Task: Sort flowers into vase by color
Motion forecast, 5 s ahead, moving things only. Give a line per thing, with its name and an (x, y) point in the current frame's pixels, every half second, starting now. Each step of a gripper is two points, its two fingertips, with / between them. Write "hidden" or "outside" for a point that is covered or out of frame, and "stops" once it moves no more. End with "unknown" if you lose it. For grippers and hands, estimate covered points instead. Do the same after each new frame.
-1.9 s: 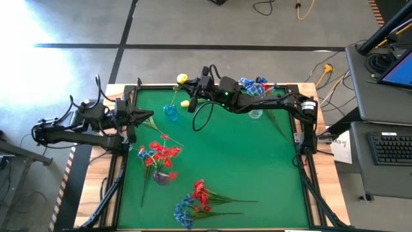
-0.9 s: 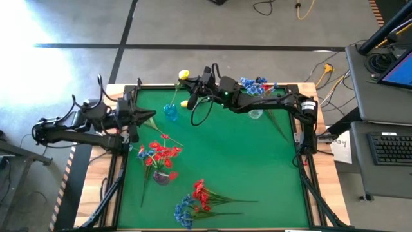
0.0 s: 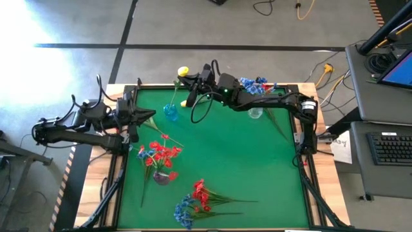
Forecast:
yellow tulip: (178, 82) (178, 81) (178, 80) (173, 78) (166, 77) (166, 78) (166, 78) (166, 79) (167, 80) stops
robot's left gripper: (156, 113)/(156, 113) (156, 112)/(156, 112) (156, 111)/(156, 111) (155, 109)/(155, 109) (150, 106)/(150, 106) stops
robot's right gripper: (178, 77)/(178, 76) (178, 76)/(178, 76) (178, 74)/(178, 74) (173, 70)/(173, 70) (164, 70)/(165, 70) (164, 70)/(164, 70) (164, 71)/(164, 71) (164, 71)/(164, 71) (165, 73)/(165, 73) (165, 80)/(168, 75) (164, 84)/(170, 73)

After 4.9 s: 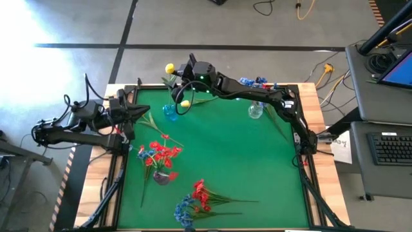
yellow tulip: (169, 82) (168, 82) (168, 83) (168, 84) (168, 86) (170, 89) (176, 94) stops
robot's left gripper: (151, 108)/(151, 108) (151, 109)/(151, 109) (151, 109)/(151, 109) (151, 109)/(151, 109) (157, 110)/(157, 111) (156, 106)/(157, 110) (156, 108)/(157, 112) (156, 110)/(157, 113) (153, 111)/(153, 114) (152, 114)/(153, 117) (153, 115)/(153, 117)
robot's right gripper: (164, 83)/(170, 73) (163, 91)/(168, 76) (162, 90)/(167, 76) (163, 93)/(167, 78) (162, 94)/(165, 79) (163, 95)/(166, 80) (163, 91)/(165, 75) (184, 88)/(186, 70) (209, 130)/(207, 113) (226, 175)/(220, 157) (233, 205)/(229, 186)

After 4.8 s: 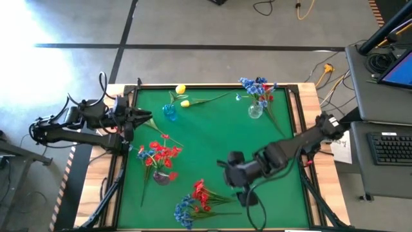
dense red flower bunch: (212, 197) (212, 197) (212, 197) (212, 197) (213, 195) (211, 188) (205, 179) (205, 177) (205, 173) (205, 176) (205, 177)
robot's left gripper: (152, 114)/(153, 117) (155, 116)/(155, 119) (157, 118)/(158, 121) (157, 117)/(157, 120) (158, 109)/(158, 113) (158, 109)/(158, 113) (159, 114)/(159, 117) (148, 124)/(146, 127) (136, 160)/(133, 163) (125, 183)/(122, 186) (137, 191)/(135, 195)
robot's right gripper: (233, 196)/(228, 177) (230, 201)/(229, 183) (221, 203)/(223, 186) (218, 209)/(220, 192) (218, 204)/(219, 196) (223, 188)/(223, 188) (203, 183)/(203, 182) (207, 175)/(207, 174) (204, 173)/(204, 173) (205, 177)/(205, 176) (199, 179)/(199, 179)

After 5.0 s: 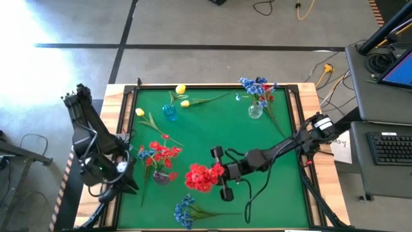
dense red flower bunch: (205, 177) (205, 178) (204, 177) (202, 176) (181, 179) (170, 181) (163, 170) (161, 167) (161, 165) stops
robot's left gripper: (137, 191)/(135, 195) (144, 189)/(144, 192) (147, 188)/(147, 195) (149, 183)/(150, 197) (153, 179)/(155, 191) (154, 175)/(156, 188) stops
robot's right gripper: (199, 179)/(199, 179) (199, 179)/(199, 179) (198, 178)/(198, 177) (195, 179)/(195, 178) (178, 182)/(178, 181) (166, 185)/(166, 184) (159, 176)/(159, 175) (158, 172)/(158, 172) stops

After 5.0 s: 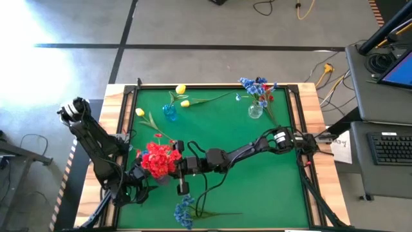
dense red flower bunch: (160, 163) (160, 162) (147, 168) (145, 169) (143, 171) (150, 170) (152, 171) stops
robot's left gripper: (155, 175)/(157, 188) (155, 175)/(157, 188) (155, 175)/(157, 188) (155, 175)/(157, 188) (155, 175)/(157, 188) (155, 177)/(157, 189) (152, 176)/(155, 189) (148, 175)/(151, 189) (140, 173)/(144, 186) (132, 175)/(137, 187) (128, 176)/(133, 189)
robot's right gripper: (157, 169)/(157, 169) (156, 169)/(156, 168) (145, 173)/(145, 173) (145, 176)/(145, 175) (145, 177)/(145, 171) (147, 180)/(147, 168) (149, 182)/(149, 166) (154, 184)/(154, 164) (159, 182)/(159, 163) (168, 178)/(167, 159) (194, 176)/(195, 157)

